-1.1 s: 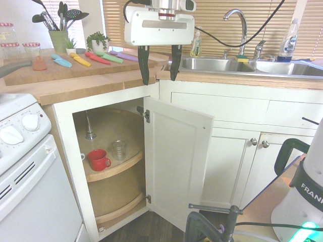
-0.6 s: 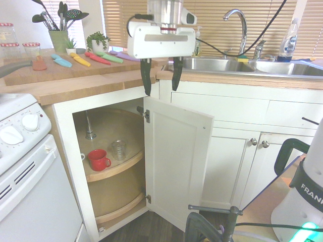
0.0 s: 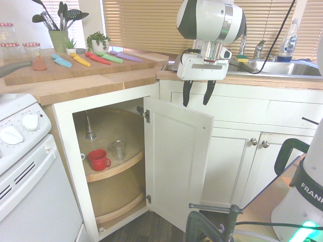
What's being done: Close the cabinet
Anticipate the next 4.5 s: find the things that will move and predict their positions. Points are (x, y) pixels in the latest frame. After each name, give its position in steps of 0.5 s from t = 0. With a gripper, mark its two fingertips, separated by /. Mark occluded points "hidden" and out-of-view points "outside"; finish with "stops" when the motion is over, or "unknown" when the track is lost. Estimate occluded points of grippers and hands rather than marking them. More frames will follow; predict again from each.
white cabinet door: (177, 163) (177, 163) (177, 163) (176, 164) (176, 164) (176, 164) (176, 164) (176, 164) (170, 168) (158, 173)
robot gripper: (185, 106)/(205, 105) (190, 105)/(209, 103) (189, 104)/(206, 102) (187, 109)/(203, 108) (186, 114)/(199, 113) (188, 117)/(198, 116) (192, 118)/(198, 117) (196, 119)/(199, 118) (185, 121)/(187, 120) (166, 122)/(168, 121)

